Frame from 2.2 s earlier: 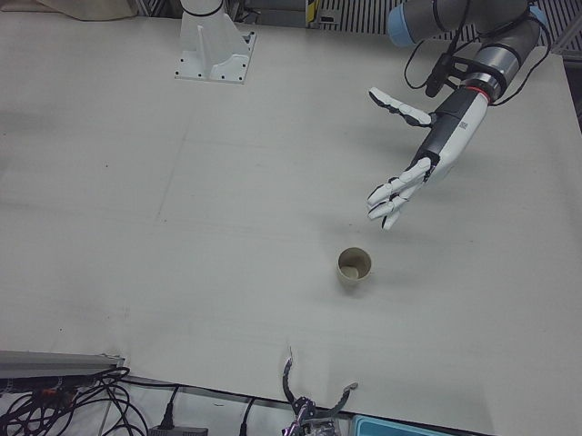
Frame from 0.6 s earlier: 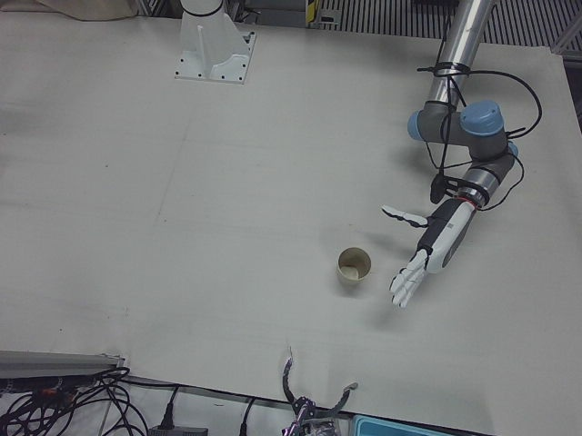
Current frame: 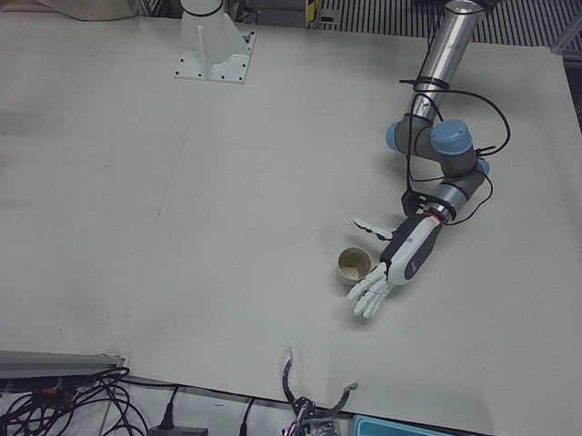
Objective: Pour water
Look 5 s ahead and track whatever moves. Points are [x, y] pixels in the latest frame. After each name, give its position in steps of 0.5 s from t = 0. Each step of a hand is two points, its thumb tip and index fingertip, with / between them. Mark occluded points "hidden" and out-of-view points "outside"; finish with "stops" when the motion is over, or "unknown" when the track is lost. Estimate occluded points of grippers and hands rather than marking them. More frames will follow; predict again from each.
beige cup: [354, 267] [354, 267] [354, 267] [354, 267] [348, 265] [339, 261] [329, 258] [327, 258] [330, 261] [333, 265] [331, 248]
five-fingered robot hand: [354, 220]/[348, 298] [354, 223]/[351, 303] [352, 229]/[349, 308] [349, 231]/[345, 312] [342, 231]/[336, 310] [332, 230]/[323, 303] [323, 228]/[311, 297] [318, 231]/[308, 291] [317, 237]/[312, 285] [316, 243]/[317, 279] [311, 234]/[312, 262]

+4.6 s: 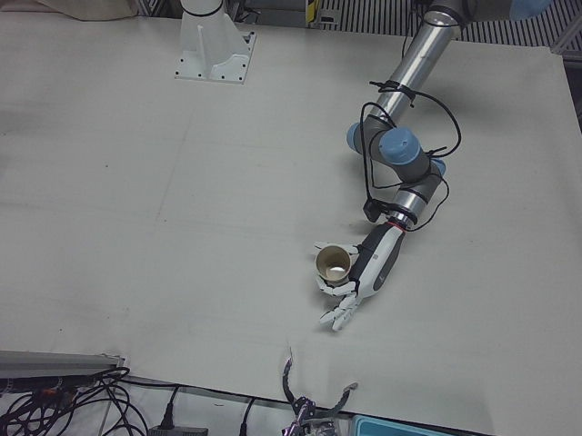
beige cup: [334, 265] [331, 245] [328, 226] [326, 217] [325, 213] [321, 212] [324, 211] [324, 209] [323, 206] stops
five-fingered robot hand: [316, 244]/[317, 278] [311, 233]/[311, 259] [306, 221]/[305, 241] [302, 215]/[301, 233] [299, 210]/[298, 229] [295, 209]/[294, 227] [297, 209]/[296, 226] [297, 207]/[296, 224] [296, 205]/[295, 222] stops

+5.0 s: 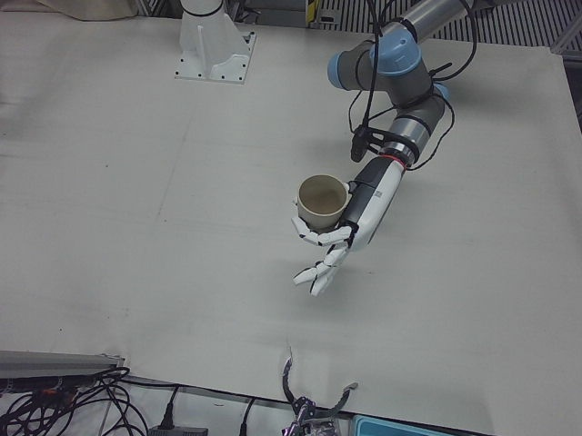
beige cup: [322, 203] [325, 203] [329, 203] [331, 201] [333, 198] [316, 190] [223, 161] [130, 131] [99, 128] [75, 127] [63, 128]
five-fingered robot hand: [295, 201]/[293, 219] [297, 202]/[296, 219] [300, 202]/[298, 219] [302, 201]/[300, 217] [303, 199]/[302, 215] [286, 191]/[285, 207] [200, 163]/[197, 176] [113, 135]/[109, 145] [86, 132]/[81, 142] [64, 130]/[58, 141] [54, 132]/[48, 143]

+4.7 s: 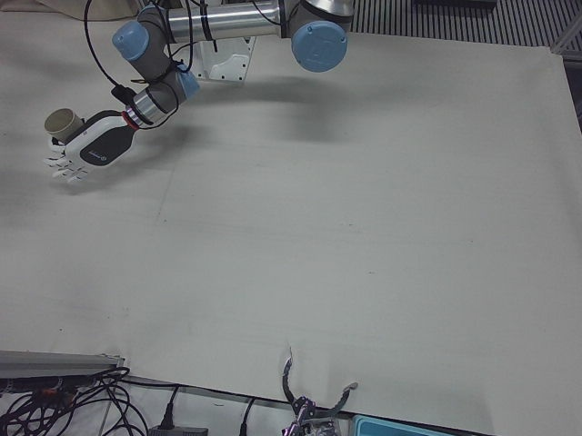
beige cup: [65, 126] [62, 130] [59, 133] [52, 131] [76, 147] [164, 187] [250, 226] [290, 234] [331, 242] [355, 246] [346, 244]
five-fingered robot hand: [56, 130]/[50, 141] [53, 134]/[46, 145] [49, 137]/[43, 149] [42, 136]/[35, 146] [64, 149]/[58, 163] [152, 183]/[142, 198] [238, 215]/[224, 232] [281, 222]/[267, 241] [323, 229]/[310, 251] [348, 227]/[335, 255] [336, 213]/[324, 255]

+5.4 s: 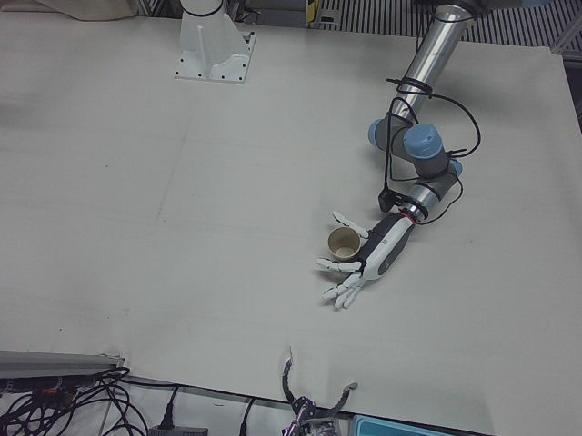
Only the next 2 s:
five-fingered robot hand: [334, 213]/[317, 261] [345, 214]/[339, 287] [357, 216]/[361, 312] [379, 214]/[396, 328] [405, 212]/[436, 340]

